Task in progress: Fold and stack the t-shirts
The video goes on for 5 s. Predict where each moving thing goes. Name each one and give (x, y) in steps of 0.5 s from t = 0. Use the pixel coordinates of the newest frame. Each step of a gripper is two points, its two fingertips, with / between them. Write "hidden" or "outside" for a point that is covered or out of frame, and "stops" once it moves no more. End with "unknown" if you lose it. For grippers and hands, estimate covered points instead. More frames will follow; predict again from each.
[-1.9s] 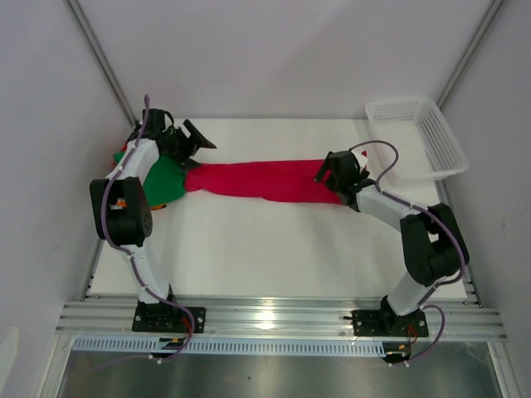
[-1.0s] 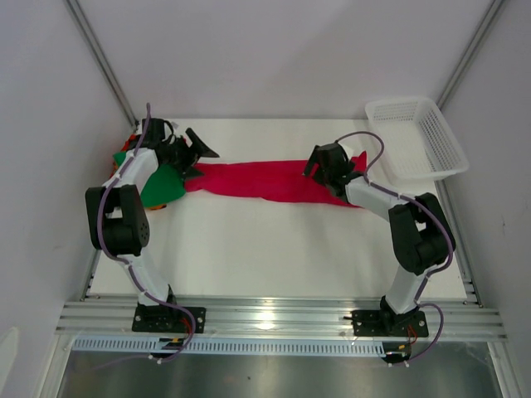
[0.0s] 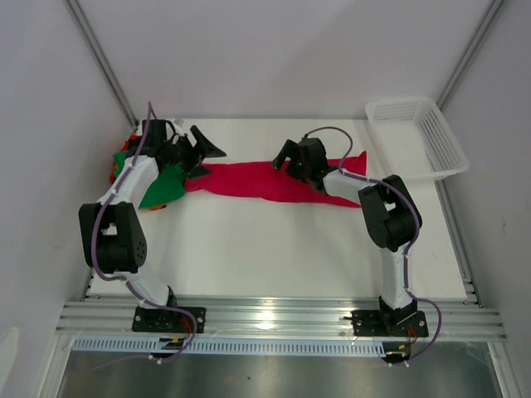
crimson t-shirt: (287, 180) (287, 180) (287, 180) (287, 180) (287, 180) (287, 180) (287, 180) (287, 182) (285, 193) (292, 214) (294, 216)
robot's left gripper: (213, 171)/(225, 155) (214, 177)/(228, 160) (193, 173)/(213, 158) (173, 154)/(195, 145) (169, 158)/(192, 150) (175, 167)/(197, 159) (174, 168)/(197, 160) (174, 168)/(197, 160) (172, 166)/(194, 157) (176, 163)/(197, 153) (181, 165)/(201, 154)
robot's right gripper: (273, 163)/(292, 172) (250, 160)/(266, 168) (230, 164)/(244, 171) (210, 181)/(223, 187) (212, 184)/(227, 189) (213, 155)/(230, 159) (226, 164)/(243, 170) (224, 170)/(241, 175) (219, 205)/(235, 205) (239, 235)/(254, 233) (240, 234)/(254, 229)

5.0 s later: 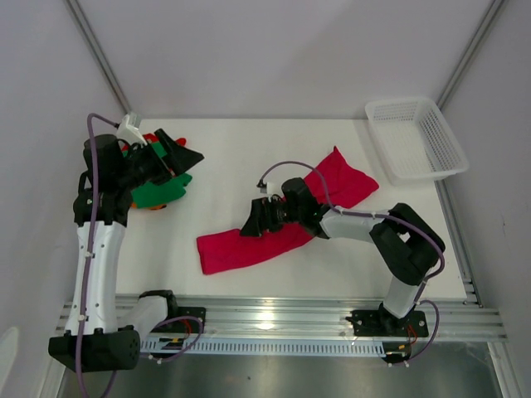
robot's left gripper: (182, 165)/(201, 155) (185, 163)/(203, 153) (185, 165)/(203, 154) (183, 167)/(202, 156) (183, 168)/(202, 157) (178, 167)/(198, 156) (175, 167)/(195, 155) (178, 160)/(196, 148) (181, 158)/(198, 146) (177, 159)/(194, 147) (175, 164)/(192, 150)
robot's right gripper: (240, 233)/(254, 228) (206, 247)/(219, 237) (214, 269)/(230, 261) (218, 272)/(234, 264) (209, 265)/(224, 256) (208, 265)/(223, 257) (231, 275)/(246, 267) (259, 279)/(277, 271) (278, 219)/(302, 219) (305, 179)/(329, 186) (315, 181)/(334, 194)

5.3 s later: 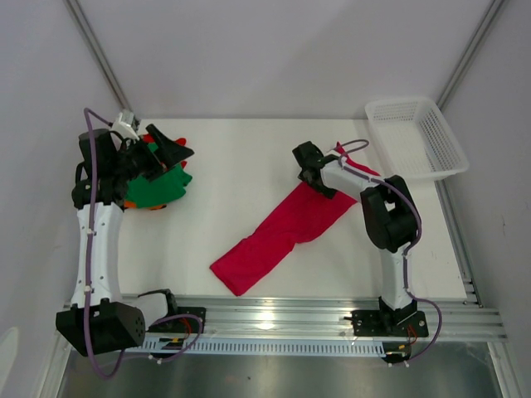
crimson t-shirt: (298, 219) (298, 219) (298, 219) (298, 219) (295, 221) (294, 223) (291, 220) (276, 222) (259, 227) (254, 231) (256, 232)
robot's left gripper: (174, 164)/(192, 151) (176, 169)/(193, 156) (178, 172)/(195, 159) (181, 177)/(197, 164) (182, 181)/(198, 168) (182, 181)/(198, 168) (181, 179)/(197, 166) (175, 180)/(192, 167) (177, 188)/(194, 176) (182, 198)/(198, 186) (185, 198)/(200, 186)
robot's right gripper: (312, 179)/(331, 191) (295, 176)/(316, 184) (275, 172)/(297, 177) (295, 163)/(317, 171) (314, 147)/(334, 159) (327, 173)/(345, 184) (324, 172)/(342, 183) (291, 160)/(310, 166) (245, 175)/(262, 174) (251, 177)/(270, 176) (258, 156)/(279, 156)

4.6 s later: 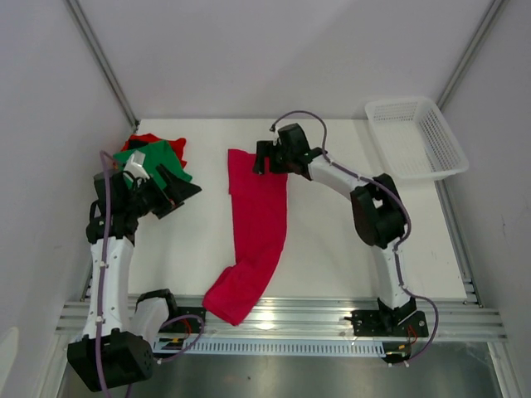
crimson t-shirt: (256, 232) (256, 232) (256, 232) (256, 232) (256, 232) (256, 232) (256, 232) (256, 232) (256, 232) (252, 226) (258, 214)
robot's left gripper: (183, 201)/(199, 188) (185, 198)/(200, 186) (187, 195)/(201, 181) (187, 193)/(201, 179) (187, 192)/(201, 178) (189, 191)/(202, 178) (190, 191)/(202, 178) (191, 192)/(203, 179) (190, 192)/(203, 179) (190, 192)/(202, 179) (190, 197)/(203, 184)
robot's right gripper: (253, 171)/(273, 170) (257, 176)/(277, 176) (253, 257)/(273, 257) (240, 278)/(258, 276) (230, 293)/(249, 291) (225, 243)/(245, 239) (240, 204)/(261, 201) (242, 197)/(263, 193) (251, 196)/(272, 193) (250, 189)/(270, 187) (258, 173)/(278, 174)

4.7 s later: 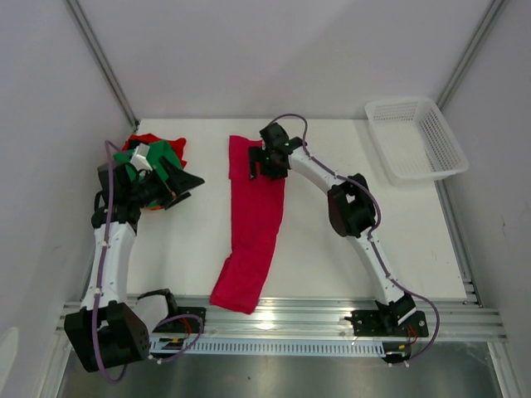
crimson t-shirt: (254, 220) (263, 208) (271, 196) (272, 195) (272, 195) (272, 195) (275, 197) (279, 202) (284, 206) stops
robot's left gripper: (190, 193)/(202, 180) (190, 200)/(203, 187) (191, 209)/(205, 196) (194, 214)/(207, 201) (195, 211)/(207, 198) (195, 210)/(207, 197) (196, 211)/(207, 197) (196, 210)/(207, 196) (196, 207)/(207, 193) (208, 207)/(217, 196) (247, 247)/(254, 239)
robot's right gripper: (252, 180)/(272, 179) (264, 165)/(283, 167) (273, 158)/(291, 162) (265, 154)/(285, 156) (253, 242)/(273, 243) (231, 251)/(252, 250) (237, 258)/(257, 258) (262, 269)/(283, 270) (266, 264)/(288, 263) (271, 235)/(294, 235) (303, 265)/(324, 271)

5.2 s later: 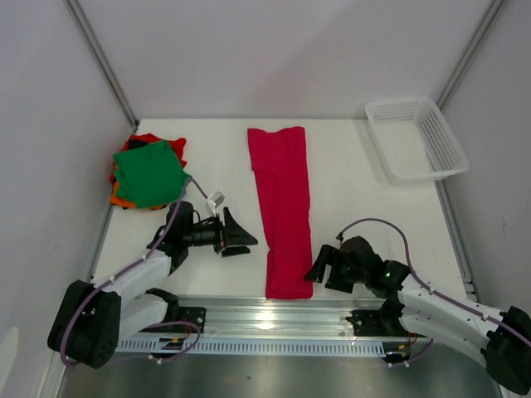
robot's left gripper: (250, 249)/(257, 241) (250, 247)/(259, 238) (249, 248)/(258, 240) (252, 261)/(263, 252) (248, 296)/(265, 285) (277, 282)/(286, 274) (265, 276)/(281, 271) (257, 281)/(275, 277) (265, 283)/(283, 278) (273, 284)/(291, 279) (277, 285)/(285, 283)
robot's right gripper: (305, 278)/(324, 285) (300, 280)/(314, 290) (299, 282)/(308, 288) (307, 289)/(308, 290) (310, 291)/(311, 292) (312, 292)/(313, 293) (314, 292)/(315, 292) (315, 290)/(315, 291) stops

